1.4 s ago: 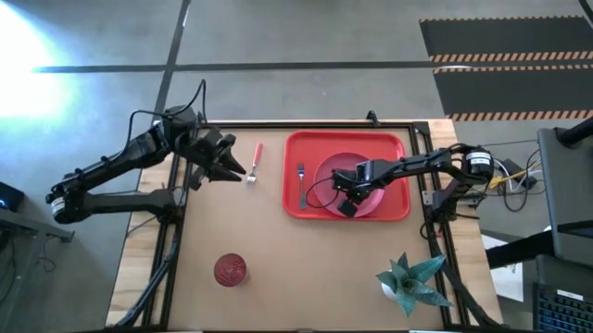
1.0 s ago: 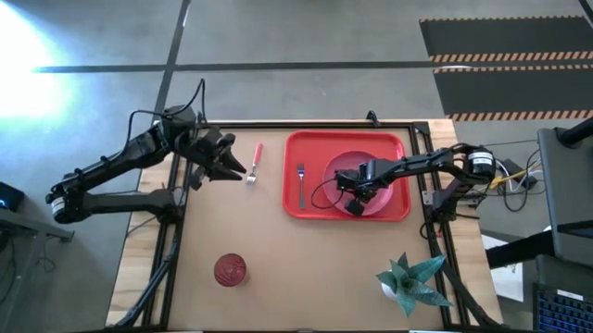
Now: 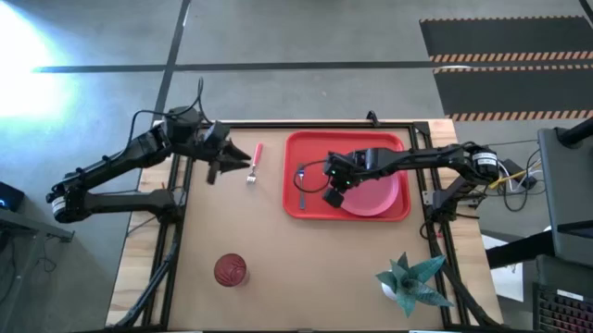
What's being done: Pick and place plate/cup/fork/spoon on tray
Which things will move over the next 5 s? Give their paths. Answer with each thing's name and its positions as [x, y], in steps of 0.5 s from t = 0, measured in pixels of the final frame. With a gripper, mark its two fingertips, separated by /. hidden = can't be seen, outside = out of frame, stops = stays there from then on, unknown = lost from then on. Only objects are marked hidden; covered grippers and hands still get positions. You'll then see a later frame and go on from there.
fork with pink handle: [255, 163] [255, 163] [255, 163] [255, 163] [255, 163] [255, 163] [255, 163] [255, 163] [256, 164] [248, 168] [242, 180]
robot's left gripper: [249, 158]/[248, 163] [250, 149]/[252, 154] [262, 155]/[264, 160] [256, 150]/[261, 159] [250, 155]/[258, 163] [262, 154]/[269, 162] [261, 152]/[269, 159] [255, 151]/[263, 158] [257, 159]/[262, 163] [256, 165]/[257, 166] [254, 170]/[254, 172]
robot's right gripper: [330, 184]/[330, 183] [308, 164]/[308, 164] [302, 162]/[302, 162] [310, 171]/[310, 171] [312, 175]/[312, 175] stops

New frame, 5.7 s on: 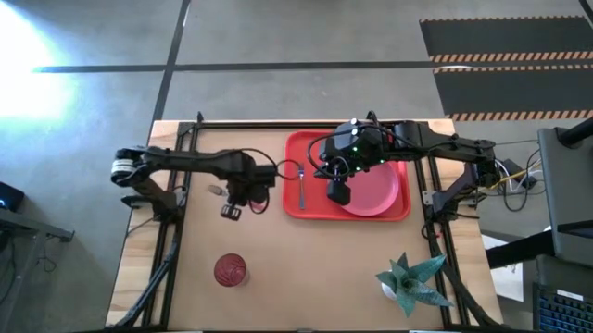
fork with pink handle: [233, 198] hidden hidden [255, 206] [257, 214] [265, 219] [271, 221] stops
robot's left gripper: [245, 201]/[245, 202] [266, 204]/[264, 205] [284, 191]/[283, 192] [266, 208]/[264, 209] [258, 220]/[256, 221] [275, 225]/[274, 226] [280, 222]/[272, 229] [277, 208]/[270, 218] [258, 153]/[257, 167] [227, 128]/[231, 143] [219, 125]/[223, 140]
robot's right gripper: [315, 176]/[315, 175] [315, 176]/[315, 176] [316, 175]/[316, 175] [317, 168]/[317, 168] [318, 156]/[318, 155] [318, 155]/[318, 155] [318, 155]/[318, 155] [321, 158]/[321, 158] [321, 160]/[321, 159] [315, 182]/[315, 182] [302, 227]/[302, 226]

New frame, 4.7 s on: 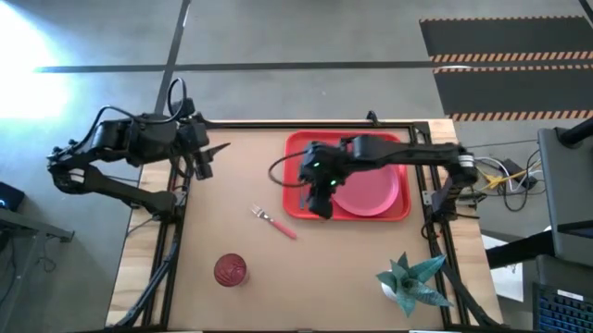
robot's right gripper: [306, 203]/[306, 202] [299, 241]/[299, 237] [282, 222]/[282, 215] [285, 227]/[285, 221] [277, 230]/[278, 223] [278, 228]/[278, 221] [277, 229]/[277, 222] [276, 229]/[277, 223] [277, 228]/[278, 221] [280, 225]/[280, 223] [269, 221]/[269, 220]

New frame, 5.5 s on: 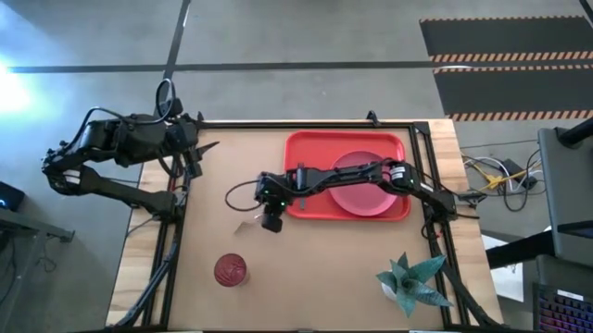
fork with pink handle: [258, 217] [258, 217] [258, 217] [257, 217] [257, 216] [257, 216] [257, 216] [253, 214] [248, 211] [243, 208] [259, 182]
robot's right gripper: [264, 214]/[264, 213] [271, 217]/[271, 213] [271, 216]/[271, 210] [272, 217]/[272, 211] [263, 209]/[262, 203] [276, 214]/[275, 208] [273, 209]/[271, 203] [276, 211]/[274, 205] [276, 213]/[275, 207] [269, 209]/[268, 208] [259, 184]/[259, 183]

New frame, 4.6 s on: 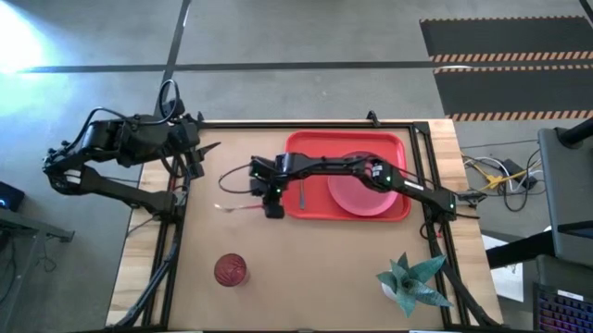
fork with pink handle: [242, 207] [263, 176] [284, 144] hidden hidden hidden [311, 178] [307, 181] [308, 182] [309, 185] [312, 186]
robot's right gripper: [263, 206]/[263, 205] [260, 178]/[260, 178] [284, 141]/[284, 141] [315, 146]/[315, 145] [327, 158]/[328, 158] [339, 177]/[339, 176] [329, 188]/[330, 187] [328, 195]/[328, 194] [325, 195]/[325, 195] [324, 203]/[326, 202] [318, 203]/[325, 198]

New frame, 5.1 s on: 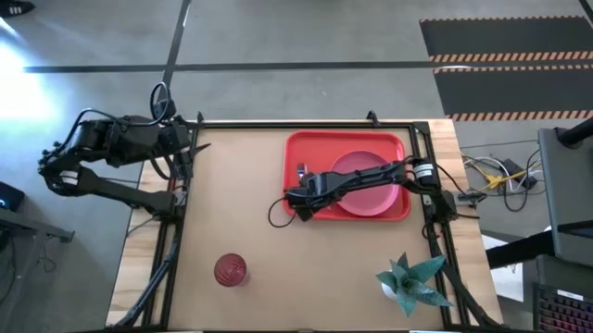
robot's left gripper: [205, 128]/[210, 143] [205, 128]/[209, 143] [205, 128]/[209, 143] [205, 128]/[209, 143] [205, 128]/[209, 143] [205, 128]/[209, 143] [205, 128]/[209, 143] [205, 128]/[209, 143] [205, 128]/[209, 143] [214, 134]/[217, 149] [225, 146]/[227, 161]
robot's right gripper: [315, 201]/[322, 195] [309, 188]/[315, 182] [308, 190]/[315, 184] [315, 192]/[318, 190] [316, 187]/[317, 187] [317, 180]/[318, 180] [319, 182]/[323, 179] [305, 179]/[314, 172] [337, 153]/[337, 153] [351, 141]/[351, 141] [361, 122]/[361, 121]

